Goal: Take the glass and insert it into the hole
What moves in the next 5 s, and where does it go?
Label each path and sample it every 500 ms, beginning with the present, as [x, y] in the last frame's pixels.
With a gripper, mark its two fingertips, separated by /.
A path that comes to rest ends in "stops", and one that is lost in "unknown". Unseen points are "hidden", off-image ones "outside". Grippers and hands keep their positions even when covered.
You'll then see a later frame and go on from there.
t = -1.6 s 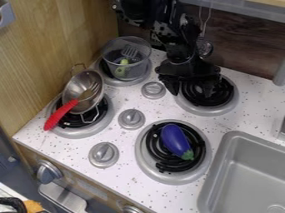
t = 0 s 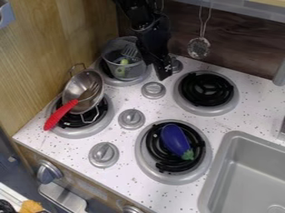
wire mesh strainer bowl: [126, 58] [126, 58] [126, 58] [126, 59] [125, 58] [128, 60] [137, 68] [152, 76] [174, 84] [202, 89] [217, 83]
green-handled spatula: [126, 60] [126, 60] [126, 60] [125, 60] [125, 60] [129, 62] [138, 69] [151, 78] [173, 87] [200, 94] [217, 88]
black robot gripper: [144, 64]/[163, 79] [133, 63]/[152, 76] [130, 61]/[148, 75] [128, 63]/[144, 76] [135, 66]/[146, 75] [147, 72]/[152, 76] [155, 80]/[160, 84] [167, 92]/[170, 96] [181, 103]/[184, 108] [199, 107]/[200, 112] [209, 100]/[209, 105]

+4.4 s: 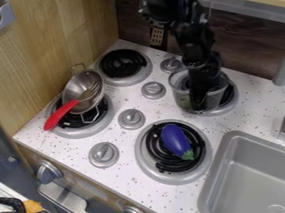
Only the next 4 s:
wire mesh strainer bowl: [199, 90] [214, 84] [217, 77] [215, 79] [215, 82] [217, 82] [220, 82] stops
green-handled spatula: [197, 95] [214, 89] [217, 81] [216, 82] [218, 83] [220, 83] [222, 83] stops
black robot gripper: [197, 108]/[199, 113] [207, 102]/[207, 107] [206, 95]/[206, 100] [206, 98]/[205, 108] [210, 92]/[206, 114] [210, 85]/[206, 107] [211, 79]/[206, 100] [212, 76]/[206, 97] [210, 77]/[208, 95]

